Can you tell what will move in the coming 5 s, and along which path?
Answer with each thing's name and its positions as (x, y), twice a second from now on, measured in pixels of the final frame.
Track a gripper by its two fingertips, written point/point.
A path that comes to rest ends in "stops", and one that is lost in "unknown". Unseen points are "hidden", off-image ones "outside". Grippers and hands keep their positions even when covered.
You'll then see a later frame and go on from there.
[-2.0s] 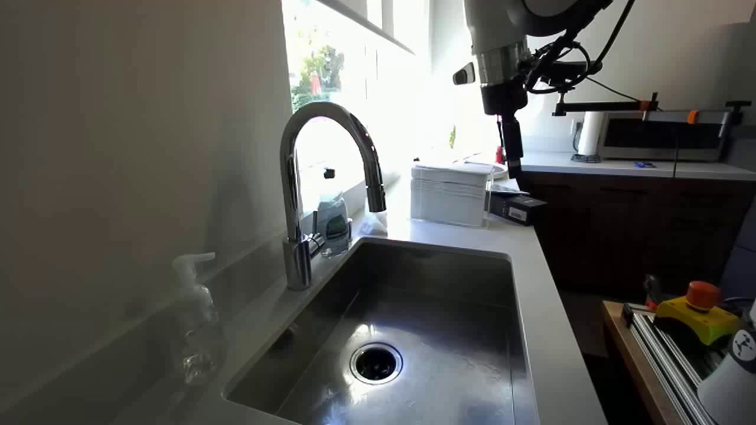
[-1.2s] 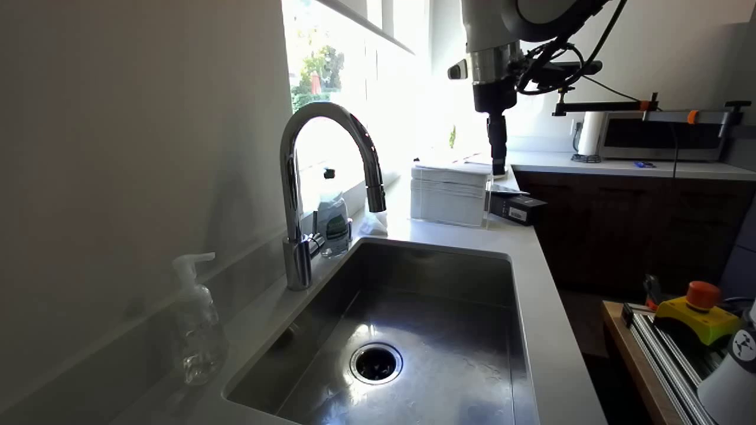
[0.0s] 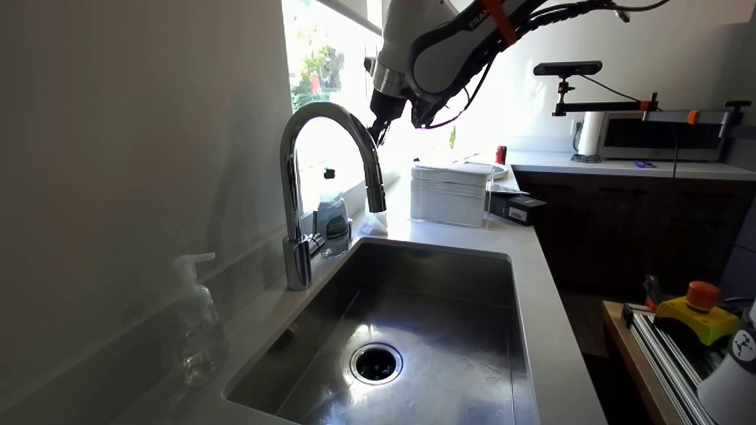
gripper: (379, 145)/(368, 164) (377, 144)/(366, 163) (371, 144)/(356, 160) (360, 150)/(341, 163) (349, 153)/(328, 165) (345, 154)/(323, 165) stops

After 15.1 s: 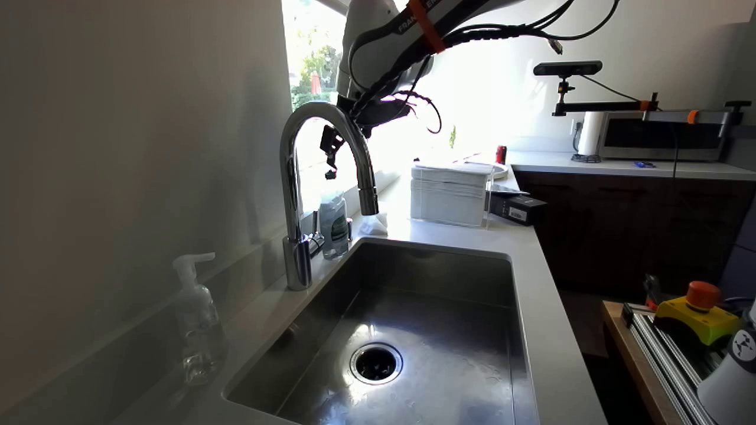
gripper: (355, 154)/(332, 164) (357, 150)/(333, 160) (358, 150)/(334, 159) (360, 150)/(333, 152) (363, 149)/(335, 150) (369, 152)/(339, 149) (369, 162)/(338, 156) (364, 173)/(333, 167) (359, 184)/(327, 177) (356, 192)/(324, 186) (356, 197)/(324, 190)

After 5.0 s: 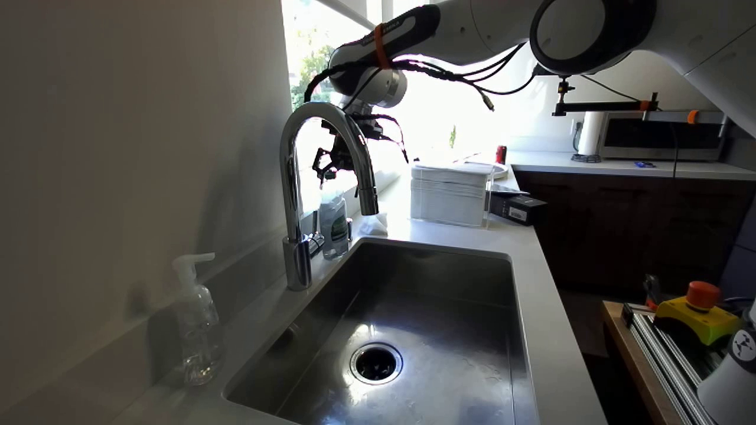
clear dish soap bottle: (333, 218) (333, 218) (333, 218) (333, 218) (333, 218) (333, 218) (332, 217) (331, 217) (331, 211) (331, 198) (337, 193)
gripper: (356, 197)/(324, 190) (356, 199)/(324, 191) (353, 204)/(323, 196) (354, 208)/(323, 200) (351, 212)/(325, 205) (346, 214)/(328, 209) (344, 217)/(327, 212) (343, 216)/(327, 212) (343, 212)/(325, 209) (341, 198)/(323, 196) (346, 189)/(328, 187)

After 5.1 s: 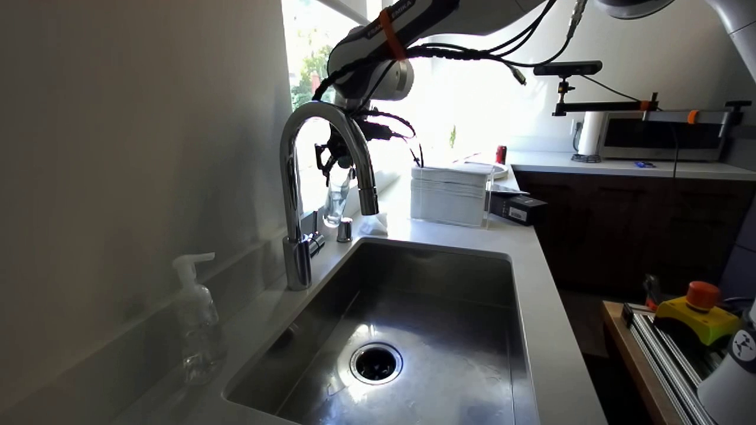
clear dish soap bottle: (338, 192) (345, 181) (349, 173) (353, 171) (356, 168) (355, 160) (350, 150) (342, 142) (337, 136) (340, 139) (344, 143)
gripper: (347, 187)/(329, 186) (356, 176)/(339, 177) (364, 166)/(348, 168) (366, 166)/(350, 169) (371, 164)/(356, 169) (365, 157)/(350, 162) (360, 146)/(345, 151) (355, 138)/(340, 142) (350, 132)/(334, 137) (357, 133)/(341, 138) (364, 134)/(348, 140)

